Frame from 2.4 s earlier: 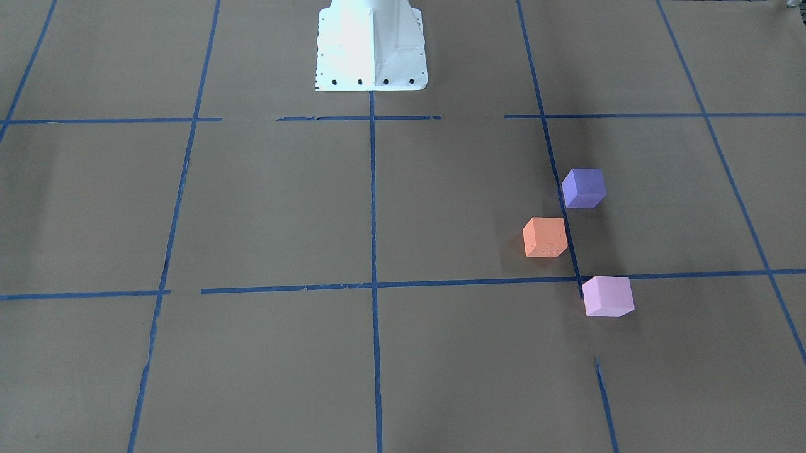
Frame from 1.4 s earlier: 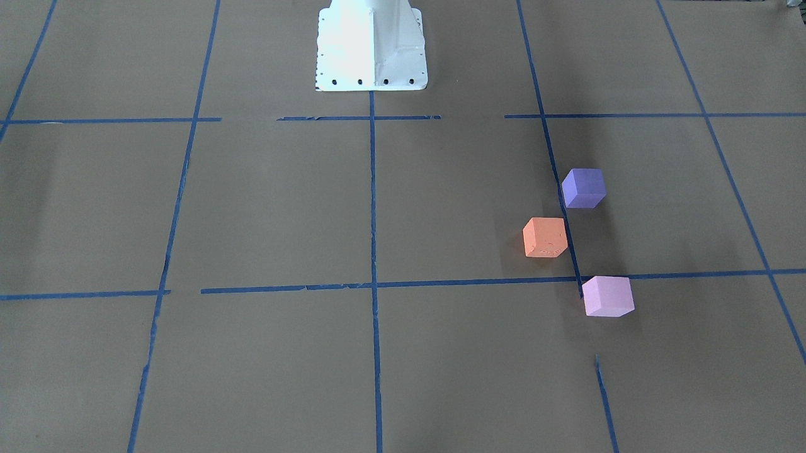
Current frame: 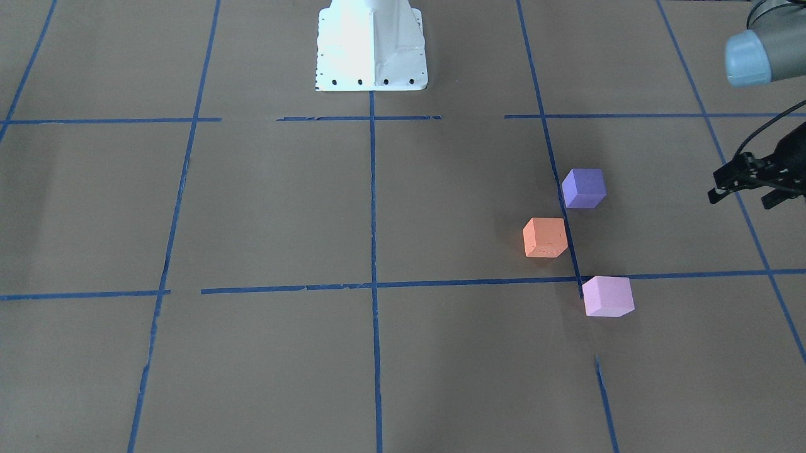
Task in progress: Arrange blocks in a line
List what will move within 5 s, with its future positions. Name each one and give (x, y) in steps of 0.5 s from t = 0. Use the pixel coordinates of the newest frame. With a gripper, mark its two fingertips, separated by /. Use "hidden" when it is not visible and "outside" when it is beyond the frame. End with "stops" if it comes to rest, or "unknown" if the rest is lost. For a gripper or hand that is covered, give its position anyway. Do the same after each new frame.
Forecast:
orange block: (545, 238) (545, 238) (545, 238) (545, 238) (545, 238) (545, 238) (545, 238) (545, 238) (566, 232) (589, 225) (607, 221)
robot's left gripper: (761, 203)/(711, 198) (663, 223)/(614, 214) (600, 227)/(555, 219) (583, 232)/(540, 229) (571, 230)/(530, 229) (566, 232)/(526, 230) (565, 235)/(525, 233) (561, 236)/(524, 234) (554, 236)/(527, 234) (585, 229)/(559, 228) (622, 215)/(595, 213)

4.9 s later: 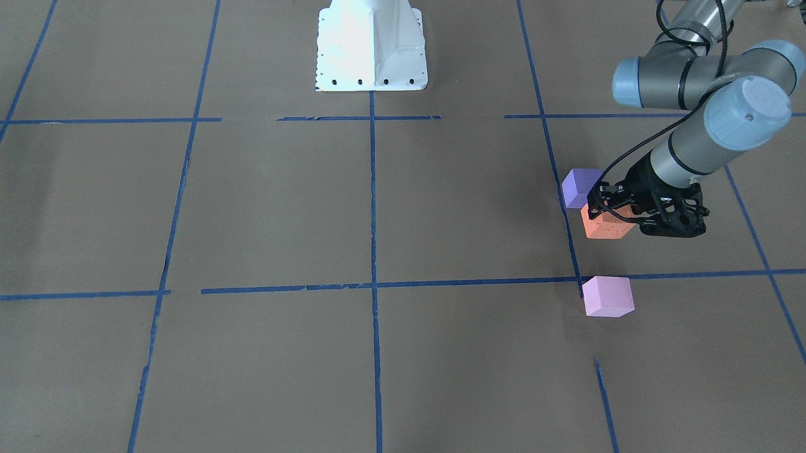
orange block: (607, 220) (609, 226) (611, 232) (611, 237) (605, 241) (599, 240) stops
robot's left gripper: (617, 216)/(590, 214) (629, 215)/(603, 213) (628, 226)/(601, 225) (622, 237)/(596, 235) (617, 239)/(592, 238) (609, 238)/(584, 236) (608, 237)/(582, 235) (617, 236)/(577, 234) (620, 233)/(579, 229) (646, 227)/(602, 224) (711, 224)/(660, 223)

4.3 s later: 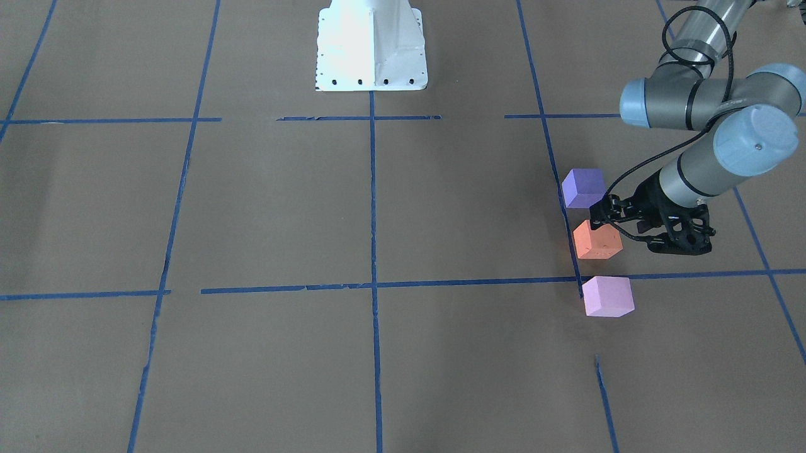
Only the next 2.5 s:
robot's left gripper: (635, 228)/(593, 224) (686, 224)/(638, 222) (793, 221)/(737, 216) outside outside outside

